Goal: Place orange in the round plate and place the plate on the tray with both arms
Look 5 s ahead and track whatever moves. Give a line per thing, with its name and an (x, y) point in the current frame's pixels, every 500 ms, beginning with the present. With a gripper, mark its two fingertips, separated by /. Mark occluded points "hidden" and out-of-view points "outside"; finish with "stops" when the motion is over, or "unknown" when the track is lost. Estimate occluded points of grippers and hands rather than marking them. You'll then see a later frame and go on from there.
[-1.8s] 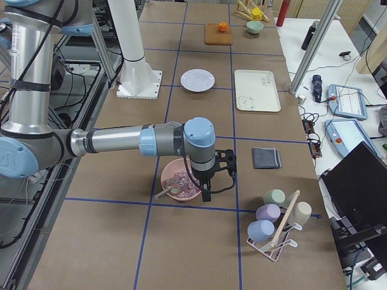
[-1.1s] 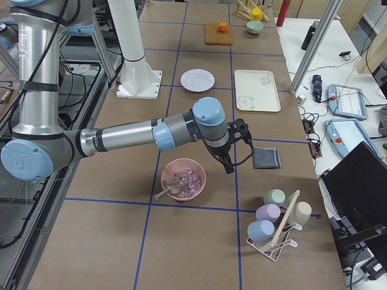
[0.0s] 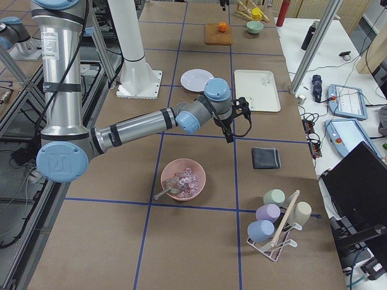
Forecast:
orange: (223, 27) (223, 27) (223, 27) (223, 27) (223, 29) (223, 37) (220, 48) (209, 64) (201, 76) (199, 80) hidden
robot's left gripper: (228, 7)/(225, 12) (225, 17)/(222, 22) (224, 23)/(221, 29) (224, 26)/(221, 31) (225, 28)/(223, 31) (227, 30)/(226, 33) (219, 51)/(219, 55) (206, 69)/(206, 74) (200, 76)/(200, 82) (199, 74)/(198, 82) (208, 61)/(207, 68)
robot's right gripper: (224, 124)/(230, 141) (222, 120)/(227, 136) (222, 120)/(227, 136) (223, 120)/(227, 136) (223, 121)/(227, 136) (223, 119)/(228, 135) (223, 119)/(228, 135) (224, 116)/(228, 132) (224, 114)/(228, 130) (226, 109)/(227, 126) (226, 102)/(225, 117)

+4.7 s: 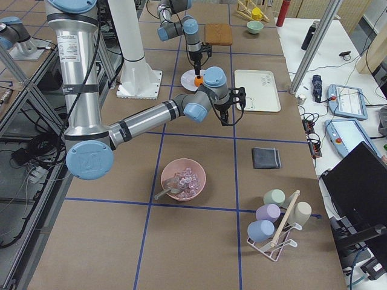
orange: (199, 81) hidden hidden (199, 81) (199, 81) (199, 81) (199, 81) (199, 81) (201, 81) (204, 78) (210, 73)
round white plate: (198, 80) (198, 80) (198, 80) (198, 80) (198, 80) (198, 80) (198, 80) (198, 80) (199, 80) (203, 78) (208, 75)
robot's left gripper: (200, 71)/(199, 79) (214, 54)/(212, 61) (227, 31)/(224, 38) (230, 6)/(226, 12) outside outside stops
robot's right gripper: (226, 107)/(227, 124) (224, 97)/(223, 112) (218, 81)/(214, 95) (207, 73)/(202, 87) (198, 71)/(193, 84) (192, 80)/(186, 92) (191, 84)/(184, 94) (191, 85)/(186, 94) (191, 88)/(189, 92) (198, 83)/(196, 86) (205, 76)/(205, 77)

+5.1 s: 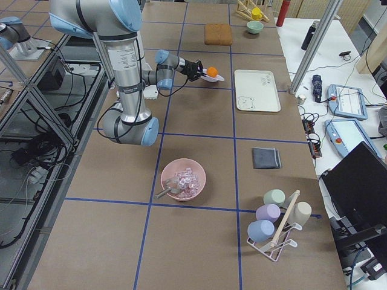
orange: (212, 72) (219, 68) (233, 68) (259, 75) (267, 80) (264, 84) stops
round white plate: (209, 74) (218, 70) (231, 70) (256, 76) (263, 81) (260, 84) stops
robot's right gripper: (206, 75)/(206, 76) (211, 69)/(211, 70) (226, 72)/(225, 72) (249, 77)/(249, 77) (258, 81)/(258, 82) (253, 80)/(248, 86) (247, 73)/(240, 85) (243, 78)/(239, 88) (242, 88)/(244, 99) (247, 108)/(255, 121) (233, 150)/(242, 166)

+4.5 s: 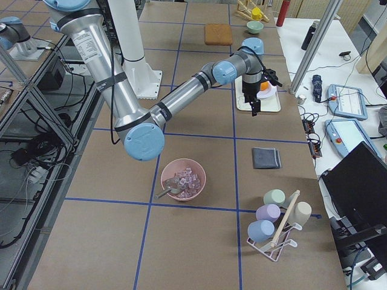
robot's right gripper: (247, 111)/(256, 124) (230, 154)/(239, 170) (196, 187)/(202, 207) (189, 188)/(193, 210) (199, 182)/(201, 203) (202, 181)/(204, 202) (203, 180)/(206, 201) (205, 178)/(208, 199) stops

